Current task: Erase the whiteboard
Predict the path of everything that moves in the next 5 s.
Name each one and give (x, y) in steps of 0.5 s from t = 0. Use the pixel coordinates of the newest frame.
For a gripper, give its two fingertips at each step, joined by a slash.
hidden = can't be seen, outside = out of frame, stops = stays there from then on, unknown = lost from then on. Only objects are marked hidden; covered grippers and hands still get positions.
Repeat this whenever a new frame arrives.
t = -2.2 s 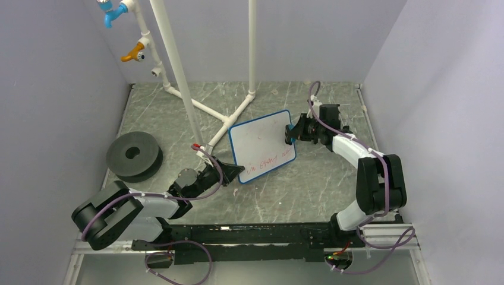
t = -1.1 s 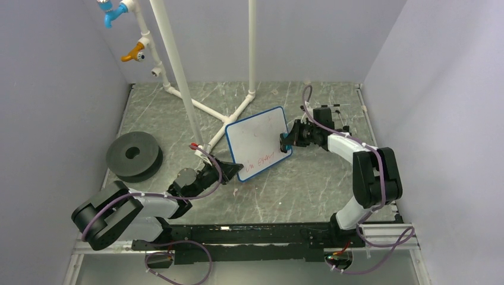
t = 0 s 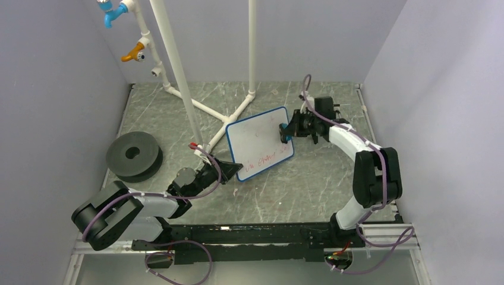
small blue and black eraser: (284, 133) (293, 132) (293, 144) (292, 143) (294, 147) (294, 152) (293, 151) (292, 150) (279, 149) (257, 148) (248, 145)
robot's right gripper: (283, 133)/(284, 133) (292, 137)/(293, 136) (294, 151)/(295, 150) (292, 137)/(293, 136) (295, 154)/(296, 153) (287, 148)/(288, 147) (294, 147)/(295, 146) (294, 157)/(295, 156) (290, 139)/(291, 138) (278, 134)/(279, 134) (249, 149)/(250, 147)

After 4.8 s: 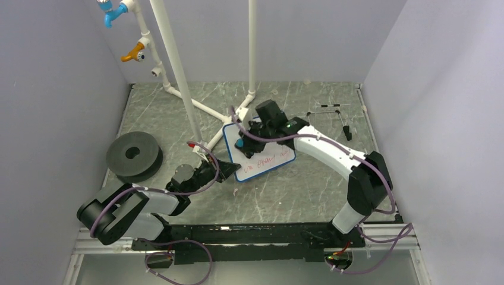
blue-framed whiteboard: (259, 147) (262, 148) (264, 147) (266, 149) (267, 150) (270, 144) (278, 143) (281, 148) (279, 150) (275, 150) (273, 153)
small blue and black eraser: (243, 147) (273, 124) (249, 135) (265, 142) (284, 132) (294, 134) (302, 142) (303, 148) (303, 151) (301, 155) (275, 169)
robot's left gripper: (240, 165)/(240, 165) (242, 165)/(242, 165) (243, 165)/(243, 165) (244, 166)/(244, 166) (244, 165)/(244, 165) (244, 161)/(244, 162) (249, 161)/(249, 161) (251, 164)/(251, 165) (254, 160)/(257, 164) (254, 157)/(254, 158) (250, 154)/(250, 154)
robot's right gripper: (244, 149)/(245, 147) (281, 121)/(282, 120) (242, 140)/(243, 139) (276, 134)/(277, 133) (276, 137)/(277, 136) (292, 132)/(293, 131) (302, 145)/(303, 144) (303, 151)/(304, 150) (303, 152)/(304, 151) (303, 156)/(304, 155) (275, 174)/(275, 172)

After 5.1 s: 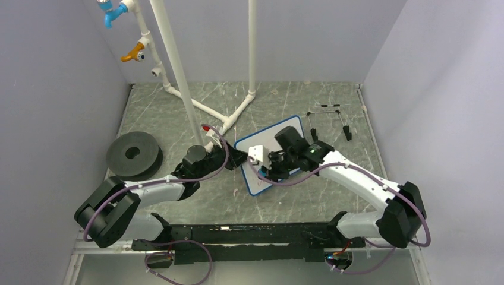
blue-framed whiteboard: (272, 155) (269, 156) (269, 154) (269, 153) (269, 152) (267, 153) (268, 152) (267, 150) (265, 148) stops
small blue and black eraser: (265, 173) (258, 185) (255, 182) (252, 177) (249, 172) (262, 167) (257, 179) (257, 173) (255, 163) (263, 173) (255, 177)
robot's left gripper: (250, 154)/(251, 154) (248, 154)/(248, 154) (247, 151)/(247, 151) (247, 152)/(248, 152) (247, 151)/(247, 151) (245, 153)/(245, 152) (243, 150)/(243, 150) (244, 151)/(244, 150) (243, 149)/(243, 149) (240, 147)/(241, 147) (240, 147)/(240, 147)
robot's right gripper: (268, 175)/(268, 174) (262, 185)/(262, 183) (258, 171)/(258, 169) (260, 180)/(260, 178) (252, 175)/(252, 174) (265, 171)/(265, 169) (265, 171)/(265, 170) (255, 181)/(255, 179) (256, 164)/(256, 162) (271, 167)/(271, 165) (259, 178)/(259, 176)

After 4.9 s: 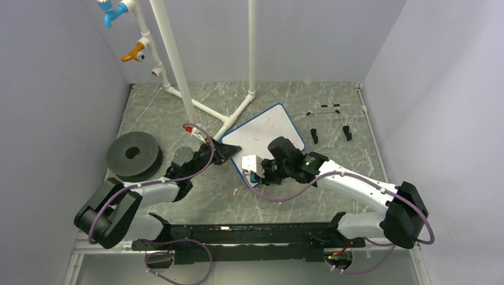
small blue and black eraser: (257, 178) (247, 173) (248, 175) (264, 167) (275, 152) (268, 159) (269, 159) (266, 164) (275, 154) stops
robot's right gripper: (260, 178)/(260, 177) (248, 166)/(248, 164) (257, 172)/(257, 170) (273, 156)/(274, 154) (263, 169)/(263, 167) (271, 158)/(271, 157) (275, 156)/(275, 155) (266, 167)/(266, 165) (270, 162)/(270, 161) (281, 150)/(282, 149) (272, 161)/(272, 159)

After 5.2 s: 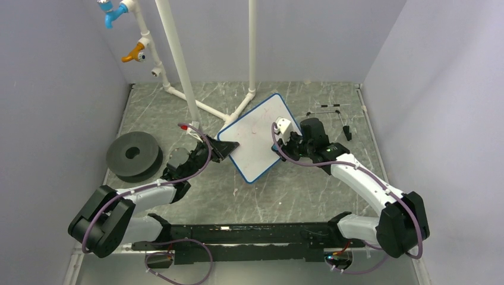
small blue and black eraser: (279, 151) (274, 157) (277, 154) (275, 154) (282, 154) (282, 154) (284, 151) (278, 154) (284, 147) (287, 143) (284, 143)
robot's right gripper: (279, 152)/(280, 150) (276, 159)/(276, 157) (272, 164)/(272, 163) (277, 154)/(278, 153) (284, 154)/(284, 153) (278, 159)/(279, 157) (291, 147)/(292, 146) (284, 147)/(285, 146) (271, 157)/(272, 155) (287, 144)/(288, 143) (288, 137)/(289, 137)

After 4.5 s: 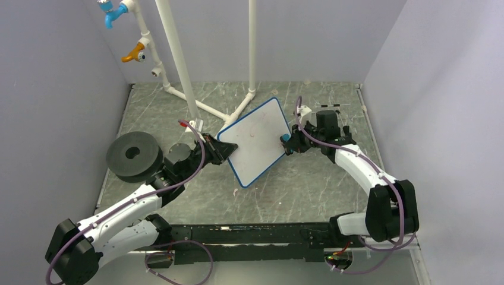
small blue and black eraser: (287, 143) (284, 143) (280, 142) (277, 141) (277, 145) (277, 150) (276, 155) (280, 152) (284, 148) (288, 144) (288, 142)
robot's right gripper: (286, 144)/(287, 144) (289, 136)/(291, 136) (278, 143)/(279, 142) (277, 141)/(279, 141) (287, 132)/(288, 132) (275, 156)/(276, 155) (275, 156)/(276, 156) (285, 150)/(286, 149) (289, 146)/(290, 146) (287, 144)/(288, 144) (294, 142)/(295, 142)

